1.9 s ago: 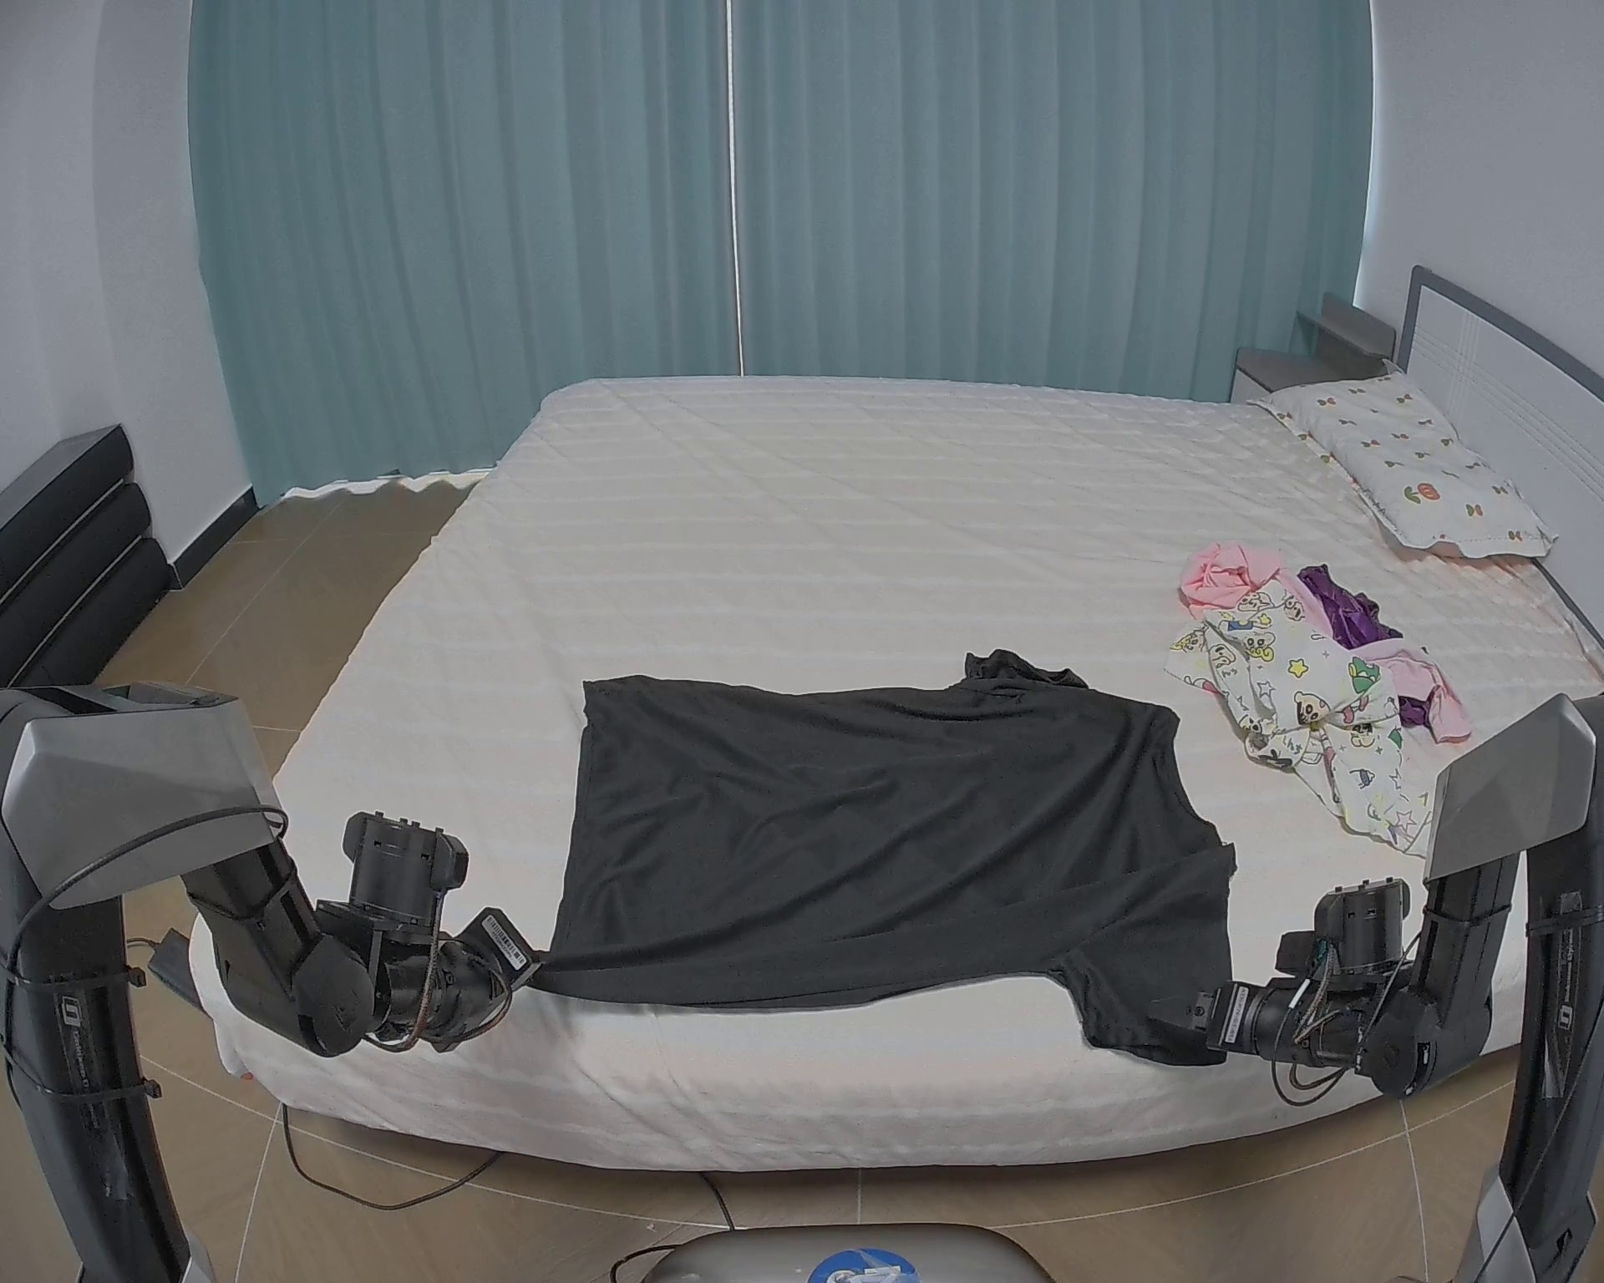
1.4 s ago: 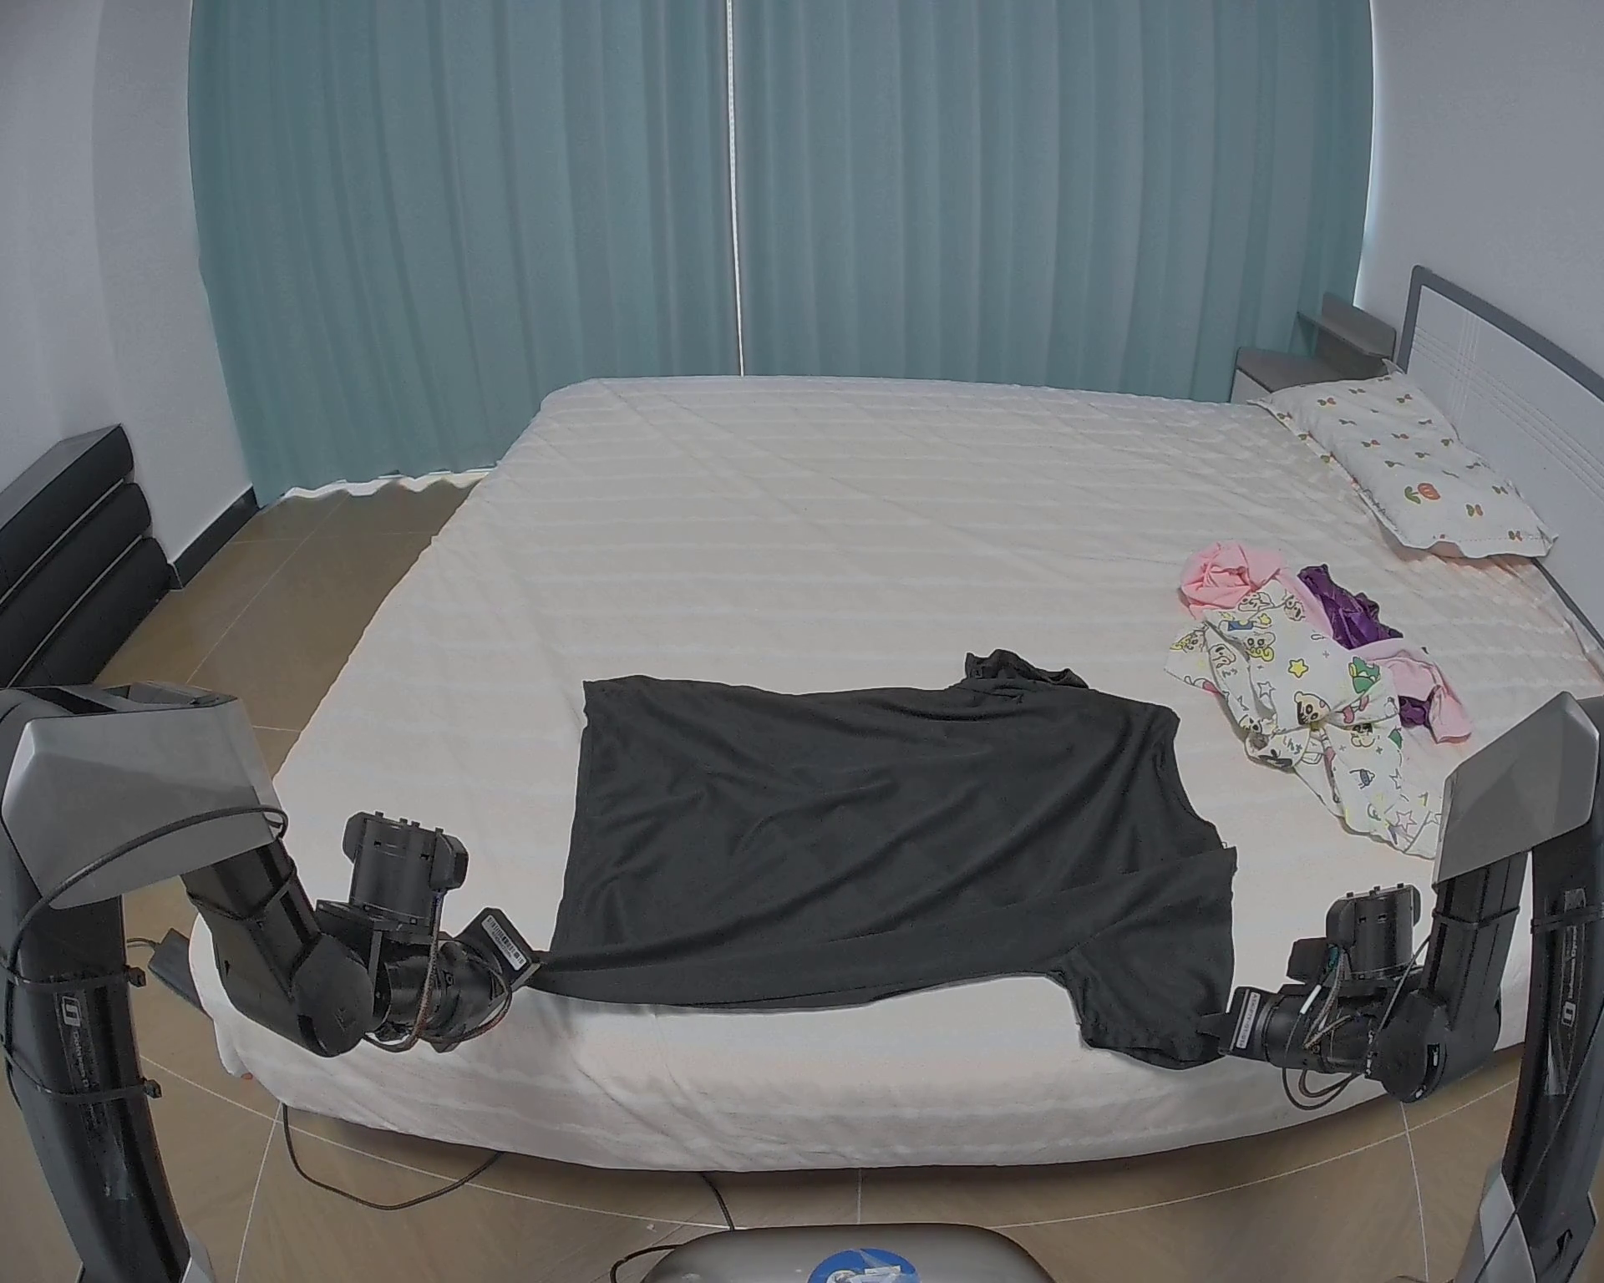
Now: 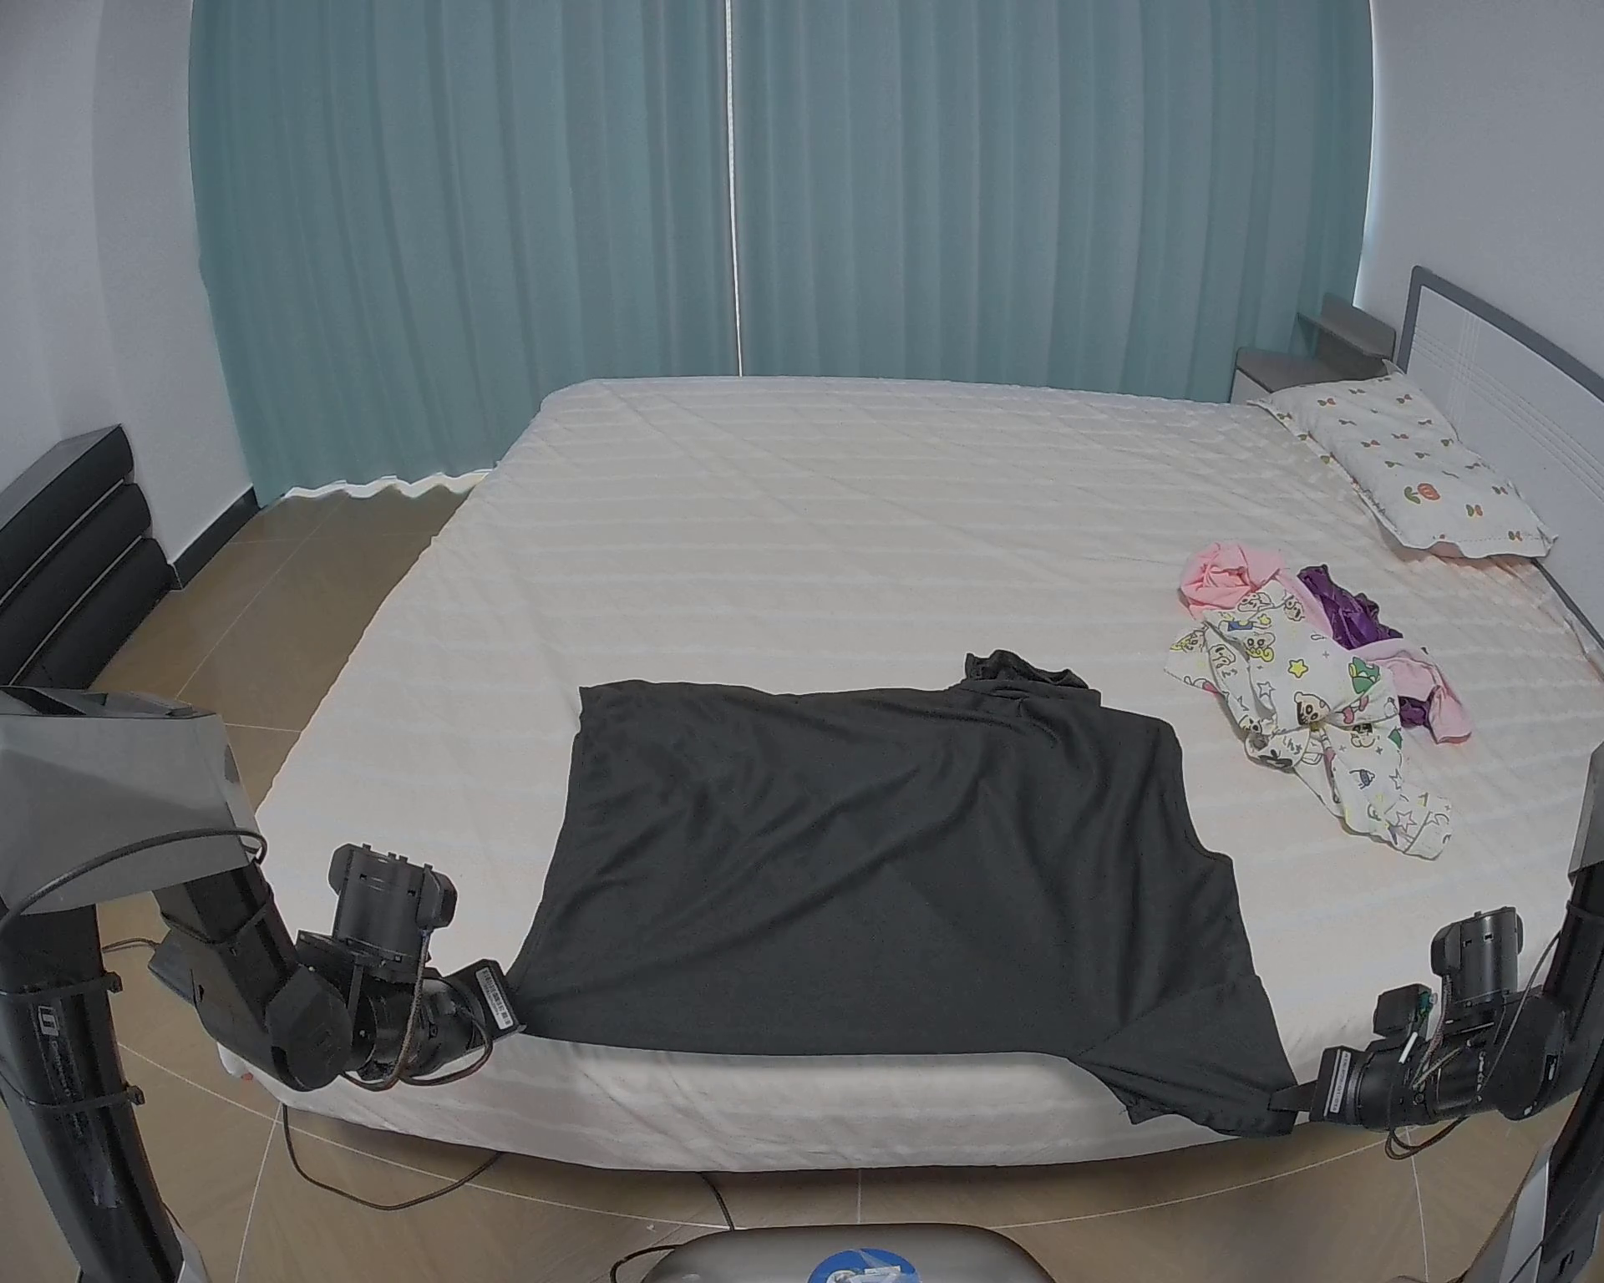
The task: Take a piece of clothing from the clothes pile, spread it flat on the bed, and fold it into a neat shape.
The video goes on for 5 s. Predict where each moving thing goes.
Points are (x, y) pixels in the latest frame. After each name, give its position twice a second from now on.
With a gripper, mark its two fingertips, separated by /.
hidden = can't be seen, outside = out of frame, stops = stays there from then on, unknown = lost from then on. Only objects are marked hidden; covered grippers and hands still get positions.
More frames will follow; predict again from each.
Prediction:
black T-shirt: (902, 874) (902, 894) (901, 921) (897, 910) (894, 881) (892, 871) stops
robot's left gripper: (499, 1022)/(504, 1019) (503, 1083)/(509, 1082) (494, 1134)/(500, 1133) (506, 1050)/(512, 1049) (511, 960)/(517, 957) (476, 985)/(481, 981) (480, 963)/(486, 960) (508, 916)/(514, 913) (523, 892)/(529, 889) (536, 876)/(541, 873) (545, 880)/(550, 877)
robot's right gripper: (1279, 1094)/(1283, 1095) (1299, 1116)/(1303, 1116) (1312, 1117)/(1316, 1117) (1326, 1024)/(1330, 1025) (1327, 930)/(1330, 932) (1332, 937)/(1336, 938) (1329, 916)/(1333, 918) (1296, 859)/(1299, 861) (1259, 832)/(1262, 834) (1219, 814)/(1223, 815) (1235, 793)/(1238, 795)

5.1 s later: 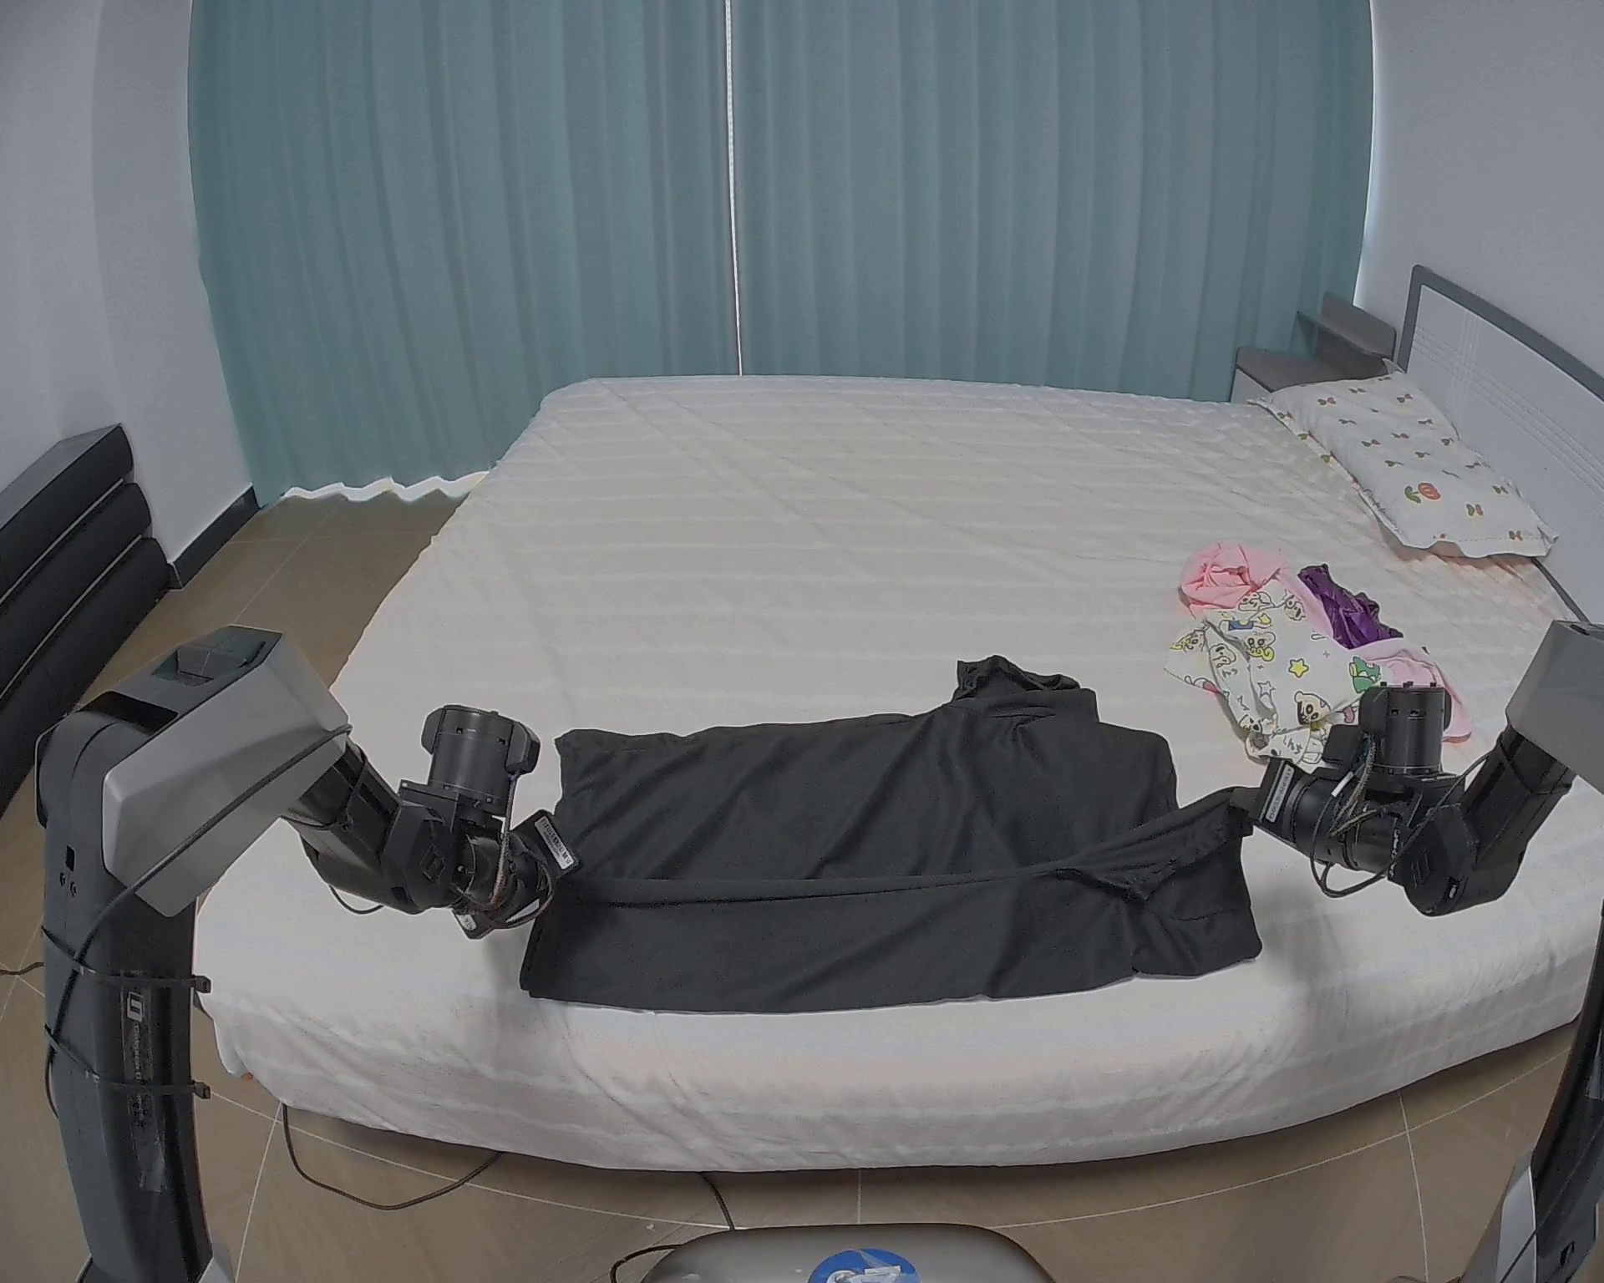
black T-shirt: (890, 862) (890, 862) (890, 862) (890, 862) (890, 872) (892, 920) stops
robot's left gripper: (545, 882)/(550, 879) (544, 879)/(563, 866) (491, 910)/(575, 847) (478, 951)/(561, 883) (500, 968)/(576, 887) (498, 974)/(573, 893) (493, 985)/(568, 906) stops
robot's right gripper: (1237, 791)/(1241, 793) (1232, 797)/(1235, 800) (1230, 852)/(1234, 854) (1216, 885)/(1256, 915) (1209, 849)/(1275, 899) (1212, 877)/(1278, 925) (1200, 913)/(1264, 959) (1180, 923)/(1244, 967) (1214, 948)/(1217, 951) (1231, 898)/(1234, 900) (1215, 874)/(1245, 903)

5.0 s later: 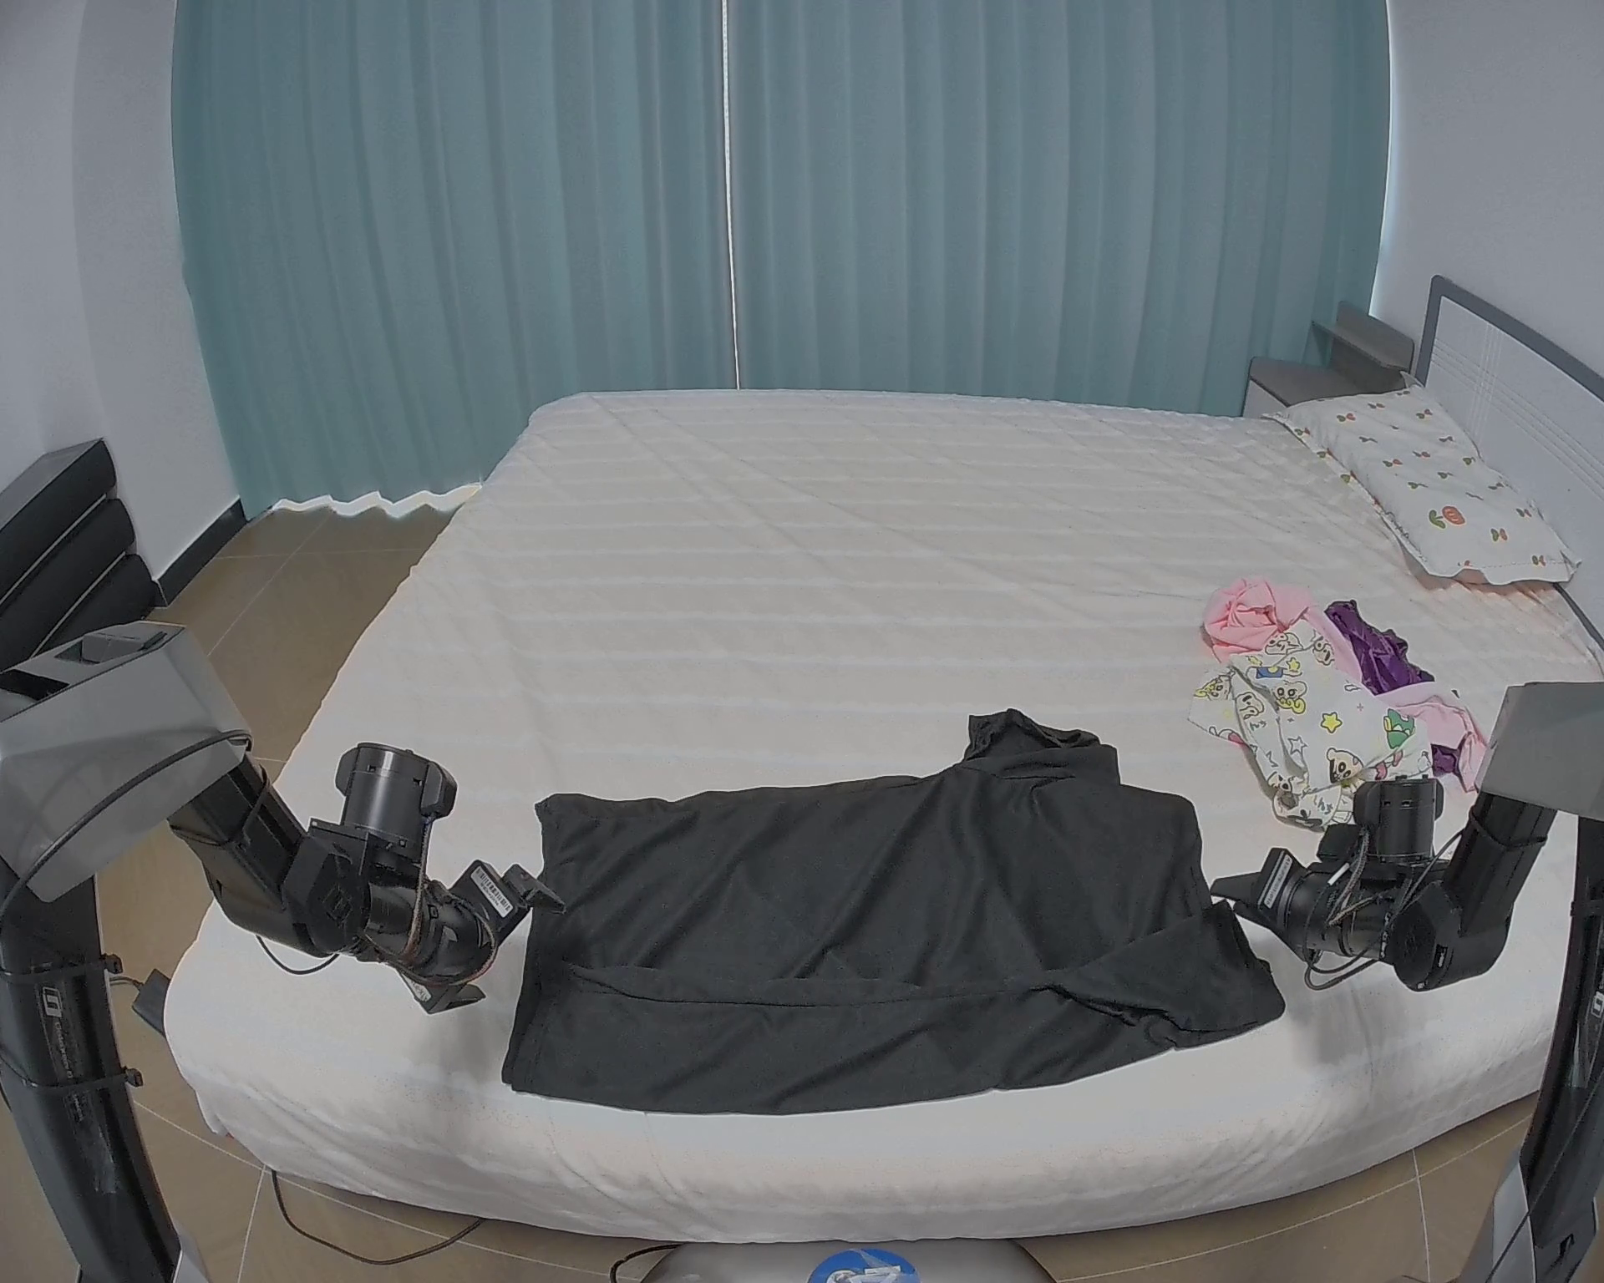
robot's right gripper: (1215, 874)/(1245, 903) (1203, 880)/(1260, 934) (1160, 954)/(1227, 1019) (1153, 967)/(1218, 1037) (1196, 982)/(1207, 995) (1203, 961)/(1206, 965) (1168, 955)/(1219, 1015) (1162, 950)/(1221, 1021) (1181, 960)/(1213, 999) (1200, 955)/(1204, 959) (1190, 948)/(1193, 953)

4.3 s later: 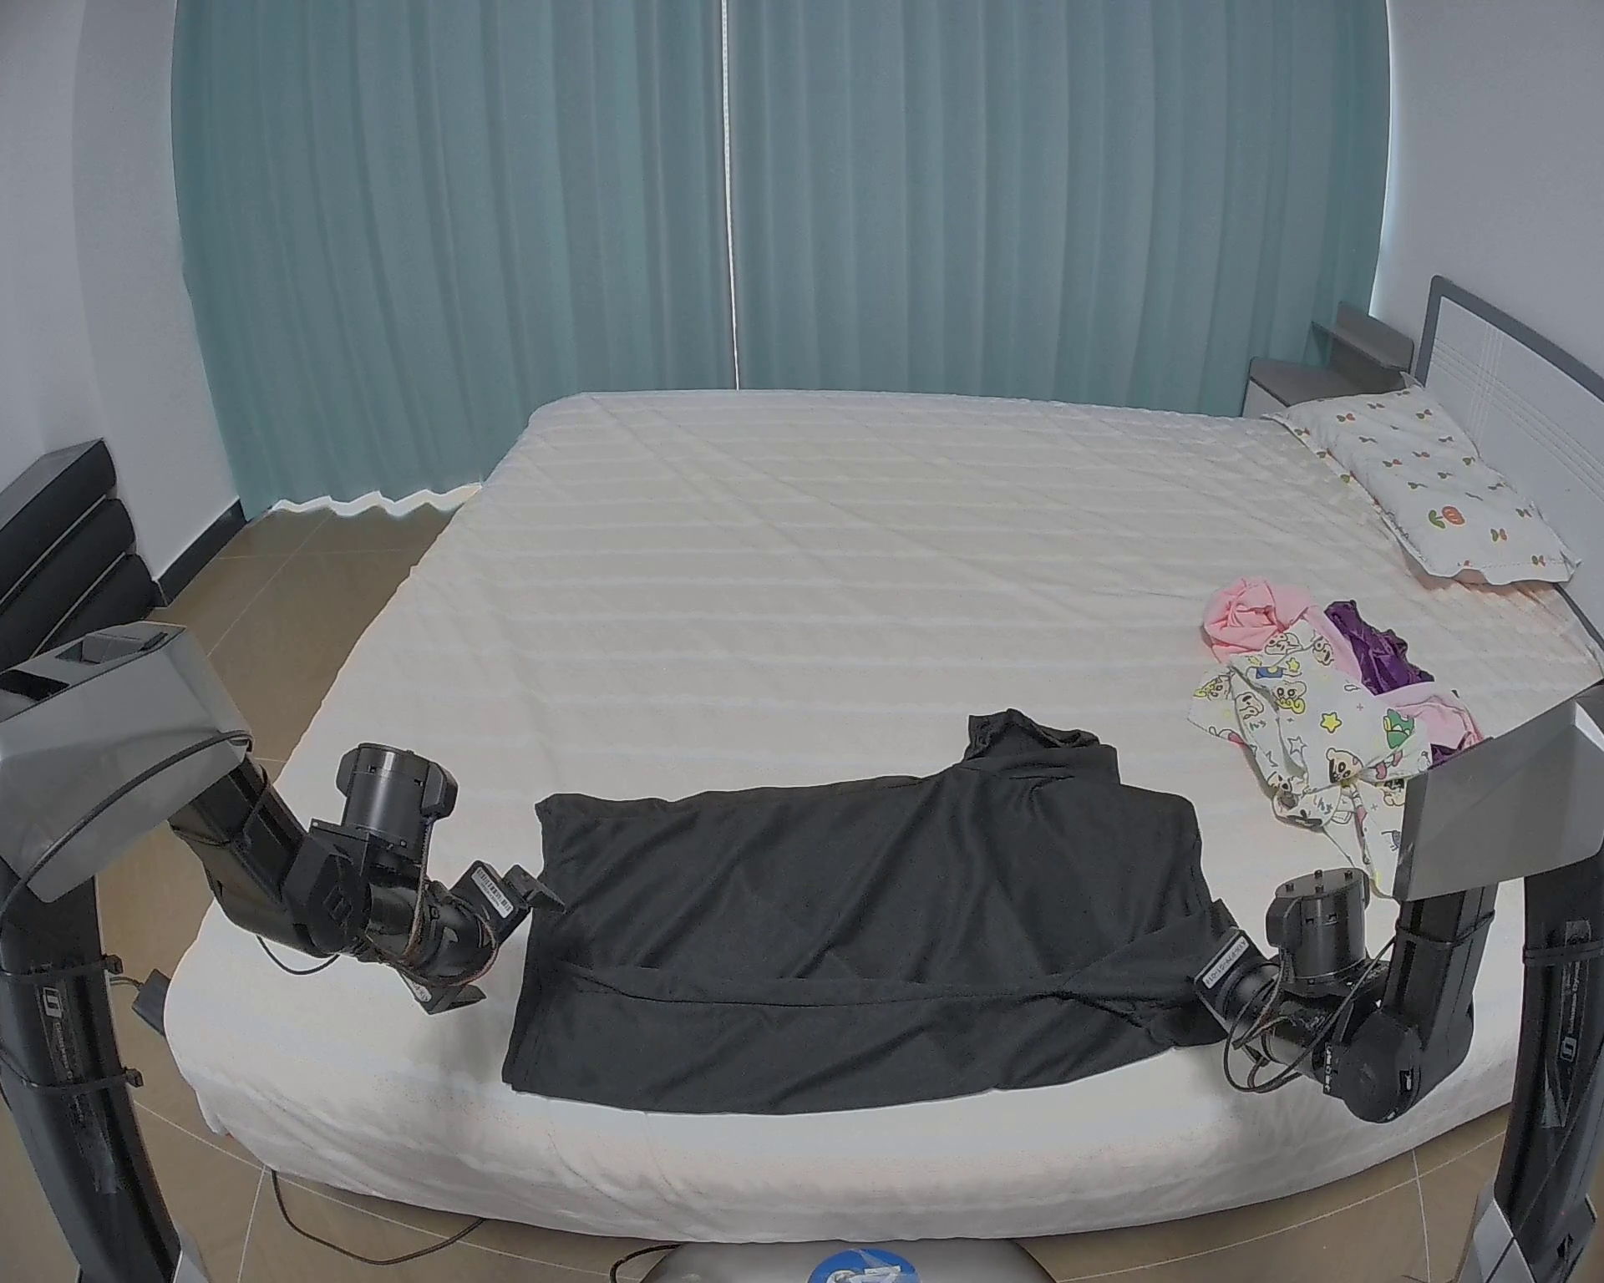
robot's left gripper: (485, 989)/(560, 908) (486, 990)/(560, 908) (485, 989)/(560, 908) (486, 989)/(560, 908) (486, 990)/(560, 908) (486, 989)/(560, 907) (486, 989)/(560, 907) (486, 989)/(560, 908) (485, 988)/(560, 907) (515, 954)/(593, 876) (523, 965)/(615, 905)
robot's right gripper: (1200, 967)/(1203, 971) (1188, 936)/(1191, 940) (1201, 965)/(1205, 970) (1184, 955)/(1252, 1022) (1200, 892)/(1262, 959) (1172, 885)/(1237, 941) (1181, 889)/(1238, 934) (1225, 915)/(1229, 918) (1242, 910)/(1245, 912) (1240, 905)/(1243, 909) (1241, 895)/(1244, 898)

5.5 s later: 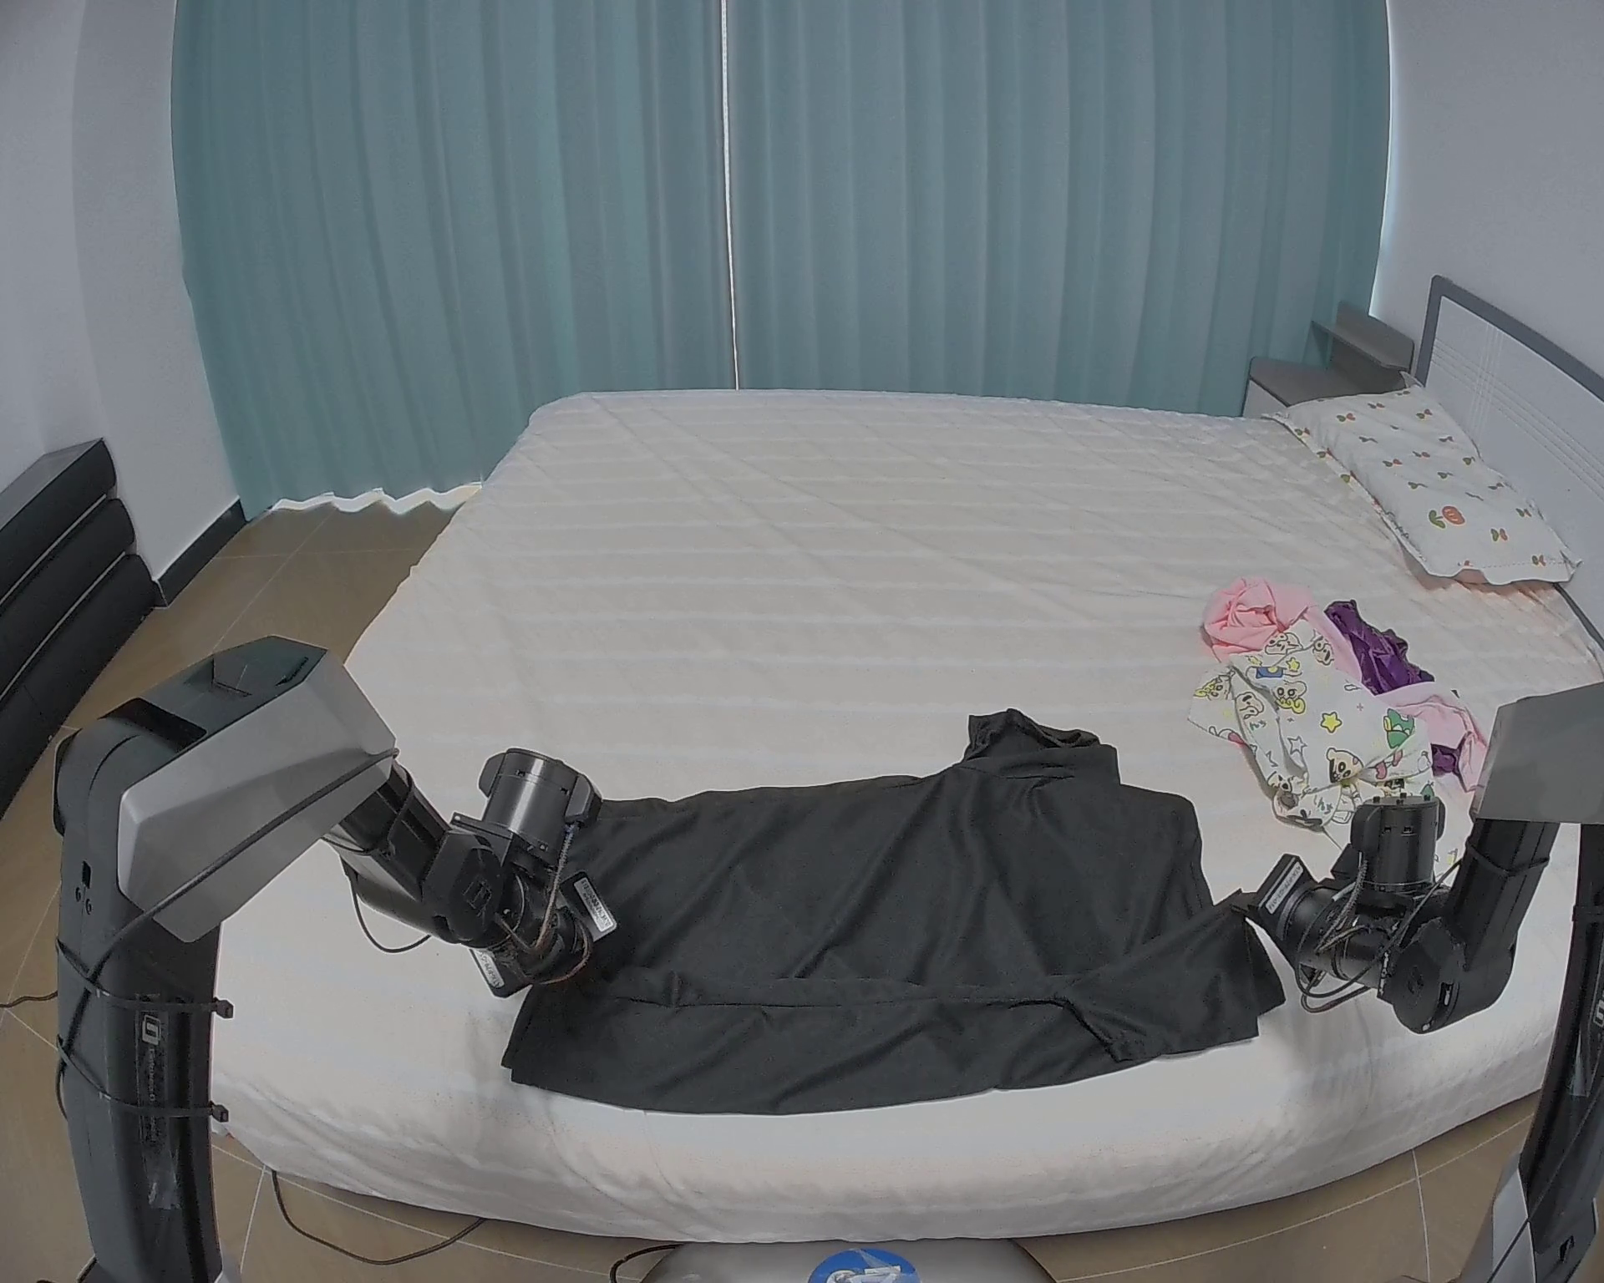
black T-shirt: (892, 932) (891, 931) (890, 930) (890, 930) (890, 930) (890, 930) (875, 927) (835, 936) (827, 945) (827, 965) (827, 970)
robot's left gripper: (561, 954)/(581, 943) (536, 959)/(542, 956) (519, 966)/(525, 963) (519, 961)/(525, 957) (507, 964)/(547, 938) (500, 1006)/(585, 936) (495, 996)/(573, 917) (478, 981)/(551, 898) (463, 969)/(532, 882) (440, 905)/(509, 823) (462, 856)/(541, 804)
robot's right gripper: (1241, 896)/(1244, 900) (1244, 885)/(1247, 889) (1241, 866)/(1243, 870) (1241, 879)/(1243, 883) (1219, 856)/(1247, 898) (1231, 827)/(1264, 903) (1228, 835)/(1262, 910) (1227, 840)/(1261, 915) (1220, 849)/(1254, 923) (1218, 849)/(1253, 923) (1208, 856)/(1244, 929)

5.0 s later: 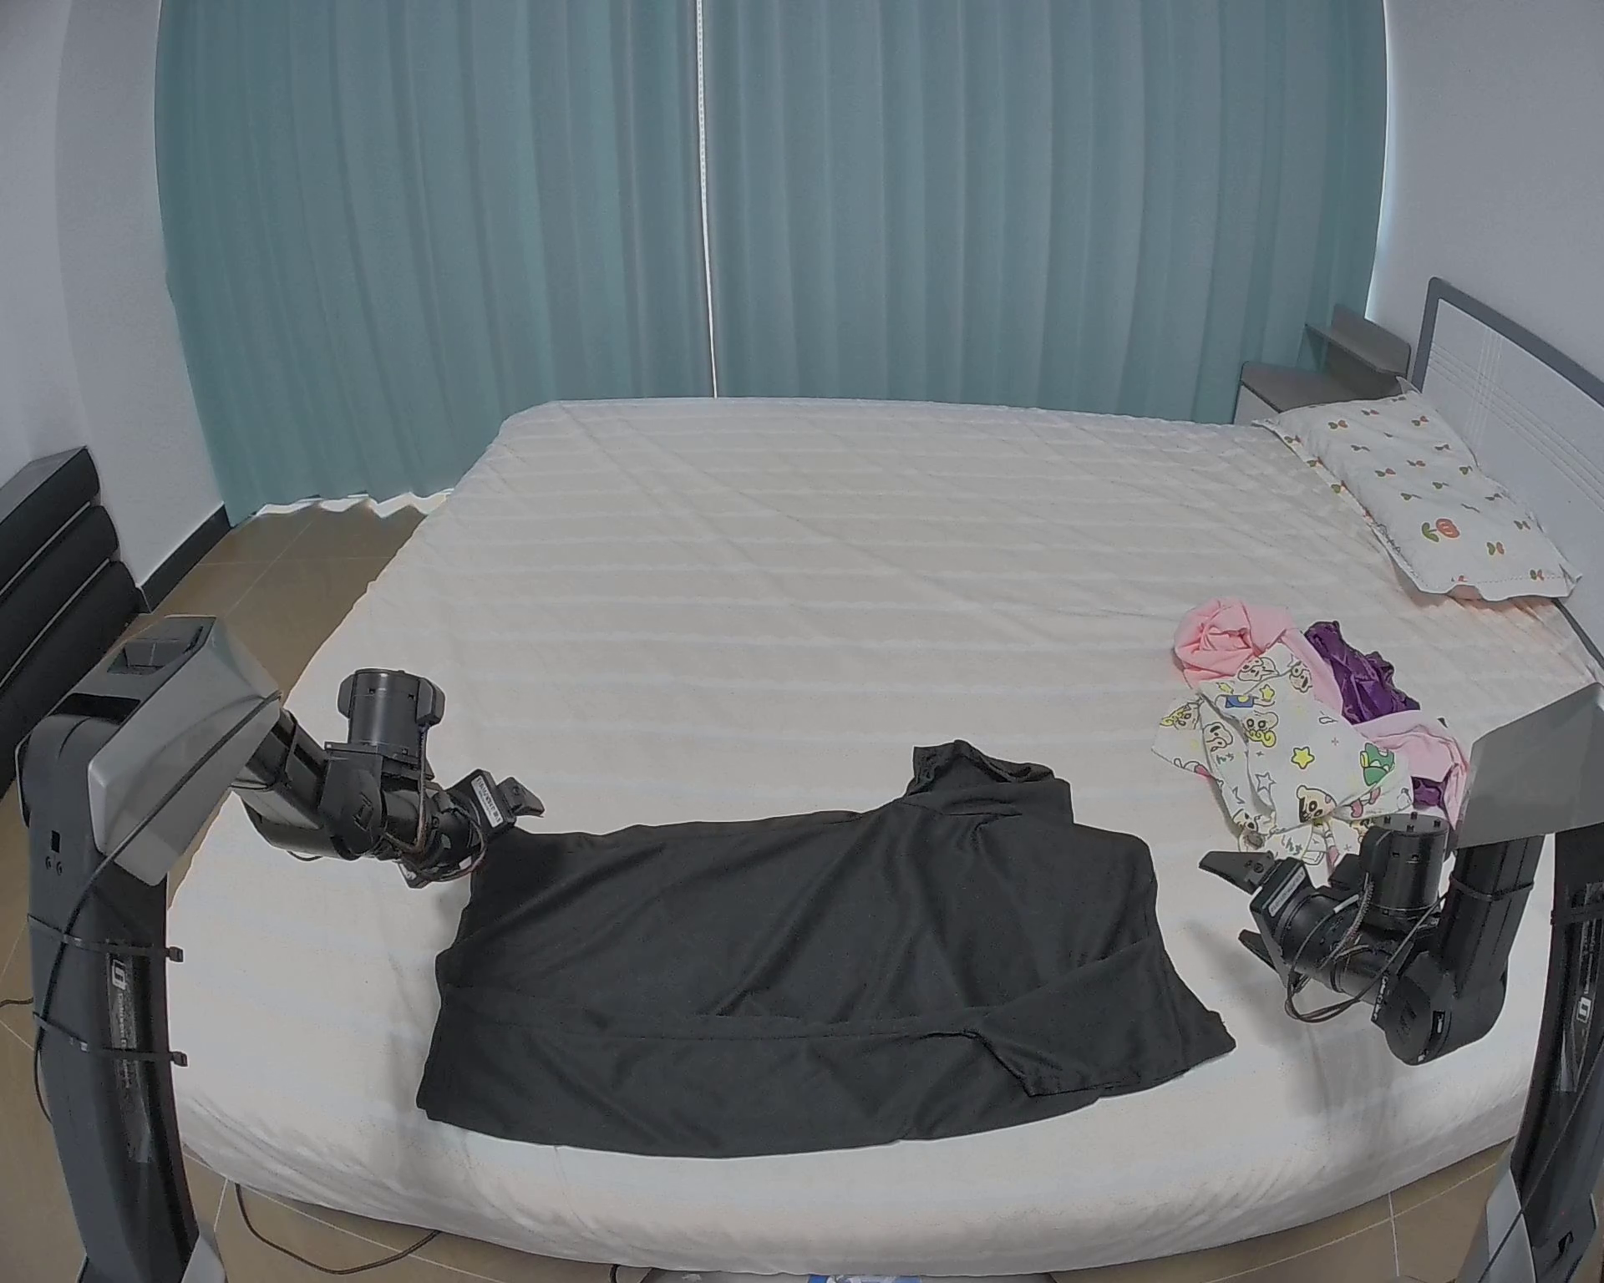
black T-shirt: (827, 970) (827, 970) (825, 968) (821, 965) (819, 965) (819, 965) (819, 965) (819, 965) (822, 963) (822, 950) (824, 929)
robot's left gripper: (462, 856)/(541, 804) (470, 856)/(547, 808) (492, 825)/(497, 821) (472, 808)/(477, 803) (469, 816)/(473, 811) (468, 818)/(472, 813) (469, 819)/(473, 814) (468, 819)/(472, 814) (468, 818)/(472, 812) (466, 806)/(470, 801) (459, 781)/(463, 776)
robot's right gripper: (1208, 856)/(1244, 929) (1203, 858)/(1240, 930) (1147, 840)/(1194, 909) (1090, 738)/(1153, 802) (1015, 742)/(1088, 793) (1025, 753)/(1098, 798) (1022, 756)/(1092, 791) (1058, 769)/(1064, 772) (1068, 749)/(1072, 751) (1101, 701)/(1104, 703) (1108, 660)/(1111, 662)

